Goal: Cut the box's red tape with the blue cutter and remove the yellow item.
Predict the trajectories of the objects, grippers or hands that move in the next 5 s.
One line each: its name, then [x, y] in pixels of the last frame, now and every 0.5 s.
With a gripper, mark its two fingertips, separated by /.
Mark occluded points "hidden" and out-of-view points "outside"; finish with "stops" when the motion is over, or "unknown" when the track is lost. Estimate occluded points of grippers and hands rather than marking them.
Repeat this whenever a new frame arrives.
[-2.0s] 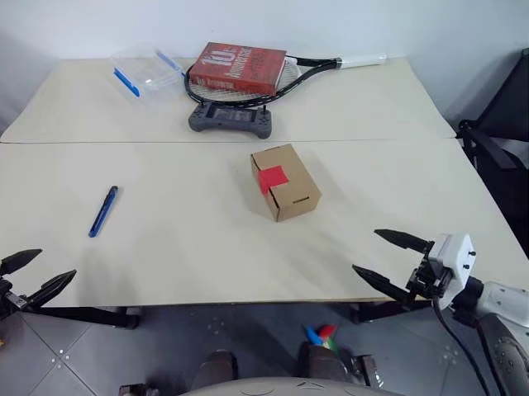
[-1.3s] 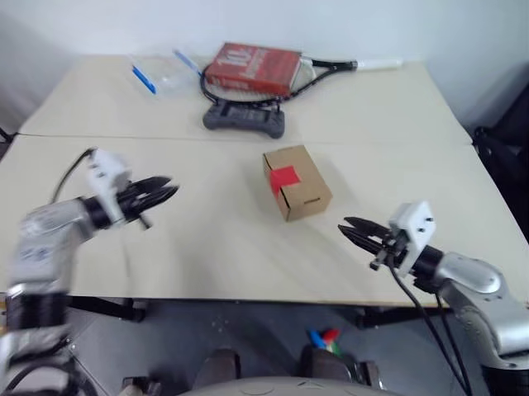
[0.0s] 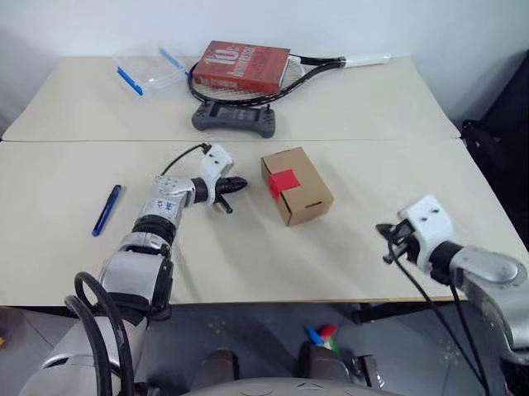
cardboard box with red tape: [296, 186] [294, 187] [273, 216] [274, 225] [274, 221] [282, 219] [289, 218] [296, 217] [289, 211] stops
left gripper: [246, 181]/[247, 183] [266, 190]/[267, 193] [242, 213]/[242, 217] [232, 197]/[232, 200] [240, 189]/[240, 194] [245, 186]/[245, 189] [248, 194]/[248, 197] [270, 229]/[270, 231] [266, 233]/[266, 236] [213, 216]/[220, 222] [50, 226]/[85, 241]
right gripper: [377, 225]/[376, 228] [319, 182]/[318, 186] [308, 215]/[307, 218] [329, 236]/[329, 238] [303, 250]/[302, 252] [323, 246]/[323, 248] [316, 249]/[315, 251] [322, 210]/[321, 214] [313, 195]/[312, 198] [326, 197]/[322, 211] [333, 195]/[324, 241]

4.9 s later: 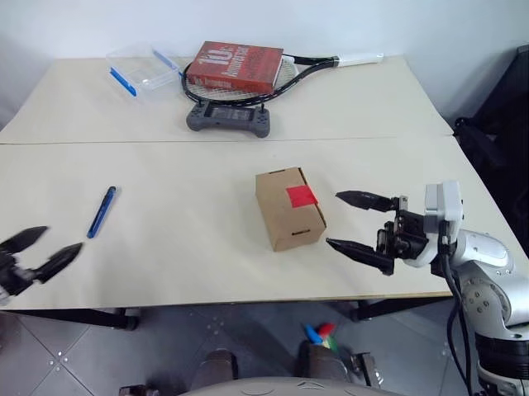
blue cutter: [102, 212] [98, 213] [96, 215] [111, 215] [148, 227] [224, 259] [271, 282] [274, 284] [276, 283] stops
left gripper: [48, 227]/[83, 243] [57, 224]/[94, 233] [70, 227]/[107, 231] [98, 227]/[113, 230] [138, 236]/[144, 240] [208, 260]/[211, 267] [251, 278]/[253, 287] [254, 281]/[255, 290] [256, 280]/[258, 289] stops
right gripper: [336, 195]/[326, 239] [324, 197]/[316, 249] [313, 199]/[306, 257] [314, 198]/[304, 253] [314, 213]/[303, 260] [309, 251]/[303, 283] [302, 276]/[300, 290] [293, 278]/[293, 283] [278, 279]/[278, 285] [288, 275]/[288, 280] [312, 275]/[312, 279]

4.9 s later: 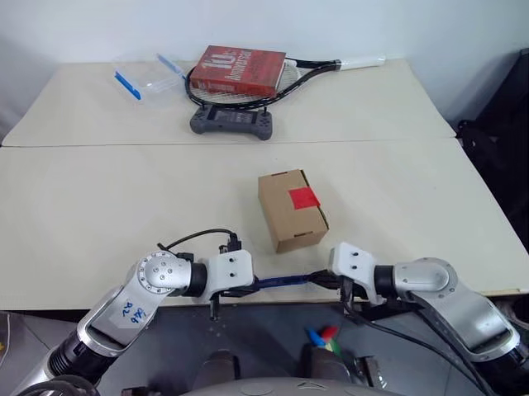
blue cutter: [279, 281] [274, 285] [278, 283] [279, 281] [279, 281] [271, 278] [280, 269] [294, 263] [298, 261] [327, 260] [346, 227]
left gripper: [259, 279]/[260, 288] [256, 282]/[258, 290] [257, 280]/[258, 288] [258, 279]/[259, 287] [258, 279]/[259, 287] [253, 273]/[253, 283] [262, 263]/[262, 273] [276, 256]/[275, 266] [272, 253]/[271, 265] [241, 244]/[242, 268] [252, 224]/[253, 243]
right gripper: [308, 276]/[308, 280] [326, 271]/[326, 274] [308, 274]/[308, 279] [296, 276]/[296, 281] [280, 278]/[280, 283] [302, 261]/[298, 272] [314, 255]/[304, 266] [302, 259]/[292, 267] [307, 257]/[301, 264] [342, 257]/[336, 264] [360, 225]/[354, 231]

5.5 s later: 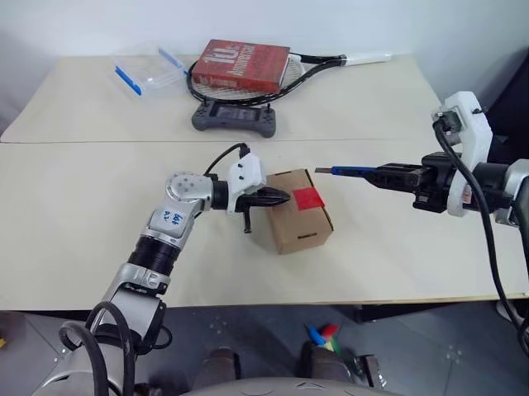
blue cutter: [357, 172] [352, 175] [344, 177] [346, 170] [343, 172] [338, 177] [335, 185] [340, 191] [344, 195] [345, 192] [345, 190]
left gripper: [290, 196]/[290, 199] [292, 194]/[292, 197] [296, 195]/[296, 198] [298, 195]/[298, 198] [298, 195]/[298, 198] [297, 195]/[297, 198] [296, 195]/[296, 198] [297, 197]/[297, 200] [298, 199]/[298, 202] stops
right gripper: [367, 170]/[362, 176] [360, 173]/[356, 179] [351, 175]/[348, 181] [351, 169]/[348, 174] [349, 170]/[346, 176] [344, 176]/[341, 181] [340, 184]/[338, 189] [344, 194]/[341, 199] [348, 200]/[345, 205] stops

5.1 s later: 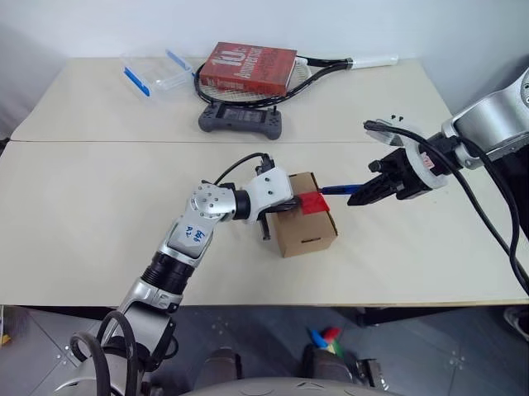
blue cutter: [345, 190] [344, 188] [350, 199] [363, 211] [359, 214] [360, 220] [368, 225] [358, 219] [362, 230] [379, 196] [405, 199]
left gripper: [301, 200]/[301, 203] [302, 200]/[302, 203] [303, 200]/[303, 204] [305, 202]/[305, 205] [305, 202]/[305, 205] [304, 203]/[304, 206] [305, 203]/[305, 206] [305, 202]/[305, 206] [304, 203]/[304, 206] [303, 202]/[303, 205] [276, 198]/[276, 201]
right gripper: [350, 200]/[347, 205] [346, 197]/[344, 202] [355, 210]/[352, 214] [370, 227]/[368, 232] [366, 231]/[363, 236] [368, 243]/[365, 248] [379, 249]/[375, 254] [366, 239]/[363, 244] [373, 252]/[369, 257] [385, 221]/[381, 225] [400, 220]/[398, 223]

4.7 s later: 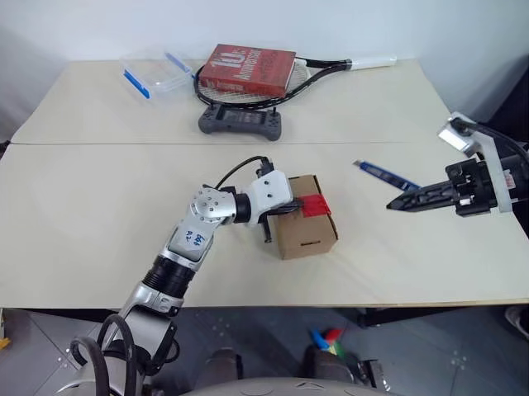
cardboard box with red tape: [303, 216] [296, 216] [295, 216] [291, 219] [274, 233] [267, 239] [267, 239] [268, 239] [270, 240] [272, 240] [275, 240]
blue cutter: [387, 177] [410, 209] [407, 215] [406, 215] [402, 214] [400, 213] [400, 213] [400, 213] hidden hidden [400, 213]
left gripper: [303, 201]/[303, 205] [262, 200]/[262, 203] [246, 215]/[246, 218] [260, 222]/[260, 225] [246, 236]/[246, 240] [247, 228]/[247, 232] [261, 210]/[261, 214] [264, 213]/[264, 216] stops
right gripper: [389, 204]/[386, 207] [408, 216]/[402, 221] [403, 183]/[388, 195] [318, 205]/[318, 208] [299, 223]/[299, 227] [298, 222]/[288, 230] [307, 217]/[284, 229] [314, 219]/[289, 231] [316, 218]/[292, 234] [319, 216]/[297, 238] [326, 223]/[304, 244]

